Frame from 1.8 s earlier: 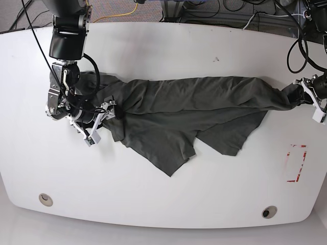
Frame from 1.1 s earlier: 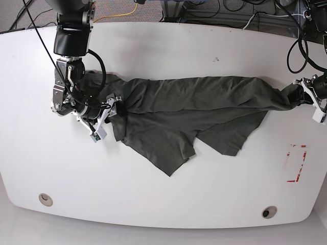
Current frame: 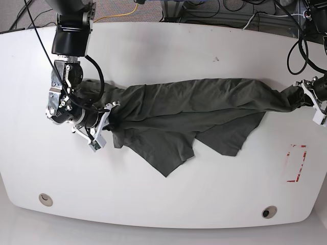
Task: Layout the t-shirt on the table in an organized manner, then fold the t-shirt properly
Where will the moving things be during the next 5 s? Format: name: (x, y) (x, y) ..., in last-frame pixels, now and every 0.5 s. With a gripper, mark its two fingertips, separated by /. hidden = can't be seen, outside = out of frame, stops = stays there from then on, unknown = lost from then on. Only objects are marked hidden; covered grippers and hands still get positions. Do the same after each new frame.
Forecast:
dark grey t-shirt: (181, 117) (181, 115) (180, 115) (180, 114) (179, 114) (180, 132) (181, 156) (181, 179) (177, 197) (172, 217) (170, 189)
robot's left gripper: (291, 108)/(290, 108) (291, 108)/(290, 108) (291, 109)/(290, 108) (291, 109)/(290, 109) (291, 109)/(290, 109) (291, 109)/(290, 109) (300, 154)/(300, 154) (307, 220)/(307, 219) outside outside (298, 176)/(298, 176)
robot's right gripper: (116, 128)/(114, 129) (119, 121)/(109, 126) (116, 117)/(106, 121) (119, 109)/(105, 115) (112, 113)/(111, 114) (108, 118)/(107, 119) (79, 156)/(78, 156) (48, 209)/(46, 210) outside (24, 237)/(23, 237) (49, 162)/(48, 162)

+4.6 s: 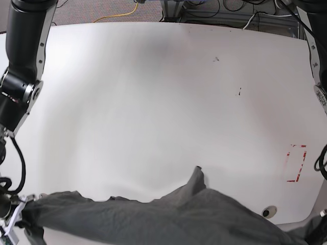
dark grey t-shirt: (171, 220) (170, 181) (169, 142) (169, 102) (170, 95) (170, 94) (170, 94) (170, 94) (170, 94) (170, 94) (172, 96)
robot's left gripper: (308, 244)/(307, 244) (295, 160)/(295, 160) (291, 104)/(290, 104) (289, 80)/(289, 80) (295, 79)/(288, 78) (299, 82)/(293, 80) (320, 107)/(313, 106) outside outside outside outside
robot's right gripper: (26, 221)/(25, 222) (58, 145)/(57, 146) (76, 97)/(75, 98) (72, 81)/(70, 81) (81, 72)/(63, 79) (64, 93)/(45, 98) (94, 116)/(75, 125) (131, 110)/(116, 122) (169, 104)/(167, 106) (206, 84)/(204, 85) (216, 95)/(214, 97)

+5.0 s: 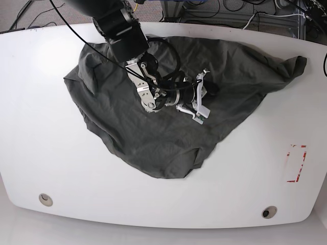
dark grey t-shirt: (172, 96) (170, 104) (168, 111) (168, 114) (168, 114) (168, 114) (168, 114) (167, 116) (169, 110) (173, 104) (172, 103)
robot's left gripper: outside outside outside/(326, 112) (325, 113)/(317, 112) (312, 111)/(304, 109) (309, 111)/(301, 109) (310, 111)/(301, 109) (310, 111)/(302, 109) (310, 110)/(301, 108) (304, 109)/(296, 107) (296, 113)/(287, 109)
robot's right gripper: (216, 95)/(214, 97) (201, 137)/(200, 138) (193, 137)/(192, 138) (202, 113)/(190, 128) (197, 64)/(187, 86) (195, 56)/(190, 78) (200, 66)/(193, 87) (190, 88)/(189, 92) (200, 80)/(200, 82) (176, 135)/(175, 136) (171, 115)/(152, 139)

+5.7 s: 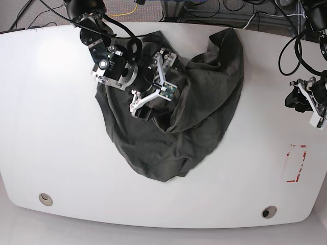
robot's left gripper: (295, 113)/(286, 109) (280, 113)/(271, 108) (261, 112)/(253, 107) (251, 105)/(243, 100) (251, 105)/(242, 99) (252, 101)/(244, 94) (253, 89)/(245, 83) (245, 69)/(237, 63) (246, 55)/(236, 47) (243, 52)/(232, 45) (226, 54)/(216, 46)
robot's right gripper: (184, 78)/(168, 110) (176, 68)/(161, 99) (126, 103)/(98, 120) (99, 97)/(73, 99) (104, 91)/(82, 92) (117, 92)/(96, 94) (121, 90)/(109, 92) (120, 88)/(119, 88) stops

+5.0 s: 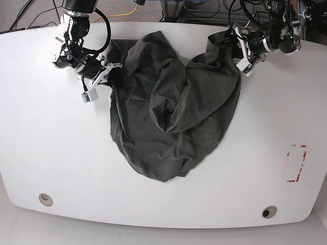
dark grey t-shirt: (172, 103) (171, 104) (171, 105) (171, 121) (173, 148) (176, 177) (197, 203) (195, 202) (188, 160) (191, 122) (192, 115)
robot's left gripper: (224, 54)/(214, 46) (219, 50)/(217, 48) (234, 72)/(233, 72) (265, 143)/(264, 142) (301, 192)/(300, 192) (318, 229)/(317, 229) outside outside (322, 191)/(321, 191) (313, 116)/(312, 116) (317, 92)/(316, 91)
robot's right gripper: (120, 88)/(120, 88) (120, 88)/(119, 88) (118, 93)/(117, 93) (102, 128)/(101, 129) (77, 160)/(76, 161) (56, 198)/(55, 199) (50, 225)/(49, 226) (46, 214)/(45, 214) (72, 145)/(71, 145) (88, 99)/(87, 99) (93, 78)/(79, 83)

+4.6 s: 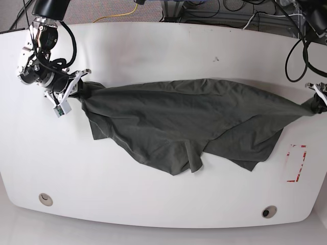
dark grey t-shirt: (190, 119) (192, 114) (193, 109) (194, 107) (194, 107) (194, 106) (194, 106) (194, 106) (193, 108) (183, 122) (174, 159)
robot's left gripper: (313, 109)/(313, 109) (317, 91)/(317, 91) (317, 91)/(316, 91) (317, 91)/(316, 91) (313, 89)/(312, 88) (311, 88)/(311, 88) (311, 88)/(311, 88) (311, 88)/(311, 88) (307, 89)/(306, 89) (311, 131)/(311, 131) (318, 203)/(317, 203)
robot's right gripper: (89, 96)/(88, 96) (90, 76)/(73, 81) (79, 108)/(55, 116) (114, 145)/(94, 153) (133, 151)/(114, 156) (145, 146)/(127, 149) (162, 144)/(145, 148) (160, 141)/(152, 143) (156, 145)/(155, 145) (116, 167)/(116, 167) (70, 198)/(69, 198)

